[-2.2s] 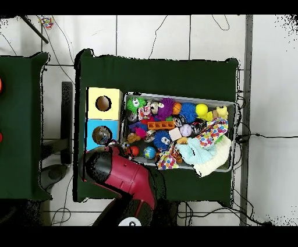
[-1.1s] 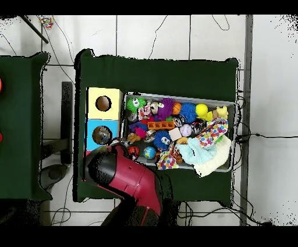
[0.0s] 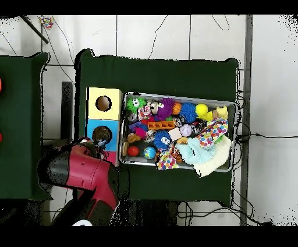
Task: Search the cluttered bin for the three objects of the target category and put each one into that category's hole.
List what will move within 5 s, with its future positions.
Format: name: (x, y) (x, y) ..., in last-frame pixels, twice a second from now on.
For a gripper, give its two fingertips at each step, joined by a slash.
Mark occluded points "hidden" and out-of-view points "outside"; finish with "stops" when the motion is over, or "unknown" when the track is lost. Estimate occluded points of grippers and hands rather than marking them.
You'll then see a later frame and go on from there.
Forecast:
small blue and silver object: (102, 146) (106, 144) (107, 141) (106, 139) (106, 138) (105, 136) (103, 136) (103, 136) hidden (103, 136) (103, 136)
gripper: (104, 143)/(106, 144) (110, 142)/(112, 144) (110, 140)/(112, 141) (110, 137)/(112, 139) (107, 136)/(114, 142) (107, 136)/(114, 142) (100, 136)/(108, 143) (87, 136)/(95, 142) (94, 132)/(102, 139) (130, 121)/(137, 128) (149, 110)/(156, 118)

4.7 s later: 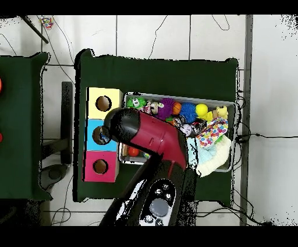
tan plush animal: hidden (134, 137) (134, 137) hidden hidden hidden hidden hidden (140, 142) stops
gripper: (141, 116)/(148, 124) (150, 110)/(157, 117) (145, 112)/(153, 117) (130, 123)/(138, 126) (128, 130)/(136, 131) (136, 133)/(144, 134) (139, 137)/(147, 137) (135, 142)/(144, 142) (137, 146)/(144, 146) (142, 145)/(142, 145) (144, 147)/(144, 147)

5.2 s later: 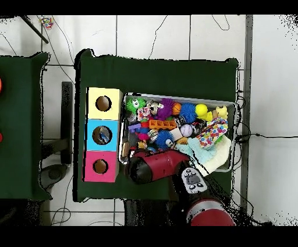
tan plush animal: (142, 145) (140, 148) (130, 149) (119, 153) (111, 157) (116, 153) (131, 147) (138, 144) (142, 140) hidden hidden
gripper: (143, 149)/(143, 149) (141, 152)/(141, 152) (132, 153)/(132, 153) (121, 157)/(121, 157) (114, 161)/(114, 161) (116, 158)/(116, 158) (132, 151)/(132, 151) (139, 149)/(139, 149) (138, 146)/(144, 148) (138, 144)/(147, 146) (139, 144)/(149, 146)

